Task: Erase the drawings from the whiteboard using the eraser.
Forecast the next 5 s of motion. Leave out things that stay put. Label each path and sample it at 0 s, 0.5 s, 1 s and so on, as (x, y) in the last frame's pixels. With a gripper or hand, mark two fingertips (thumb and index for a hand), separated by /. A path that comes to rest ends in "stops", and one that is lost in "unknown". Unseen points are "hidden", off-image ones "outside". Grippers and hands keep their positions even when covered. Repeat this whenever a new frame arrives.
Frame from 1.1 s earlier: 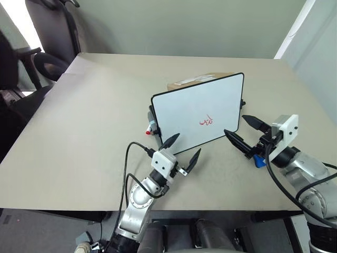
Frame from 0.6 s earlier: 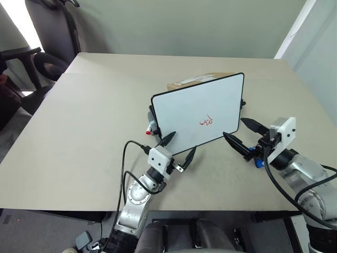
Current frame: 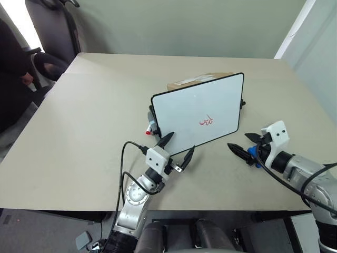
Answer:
blue whiteboard eraser: (258, 157) (258, 157) (258, 157) (258, 157) (244, 145) (227, 131) (213, 118) (207, 137) (207, 126) (204, 118) (199, 112)
right gripper: (227, 143)/(244, 134) (235, 149)/(254, 143) (241, 151)/(258, 147) (246, 155)/(261, 153) (238, 144)/(247, 142) (223, 130)/(231, 127) (209, 117)/(216, 114) (203, 137)/(211, 133) (203, 126)/(211, 122) (200, 117)/(208, 114) (195, 112)/(203, 109)
human hand: (33, 79)/(30, 83) (37, 84)/(34, 90) outside outside outside outside outside outside outside outside outside

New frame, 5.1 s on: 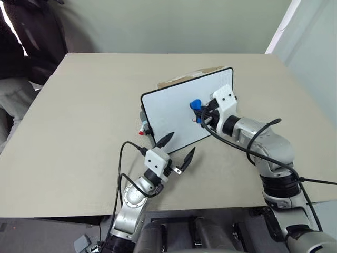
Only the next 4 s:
blue whiteboard eraser: (198, 111) (197, 116) (196, 121) (196, 125) (197, 126) (205, 117) (220, 123) (235, 139) (233, 140)
right gripper: (194, 111)/(202, 108) (192, 116)/(200, 113) (191, 121)/(199, 118) (192, 125)/(200, 122) (193, 126)/(201, 123) (201, 117)/(209, 114) (216, 123)/(225, 120) (233, 140)/(243, 137) (226, 134)/(244, 121)

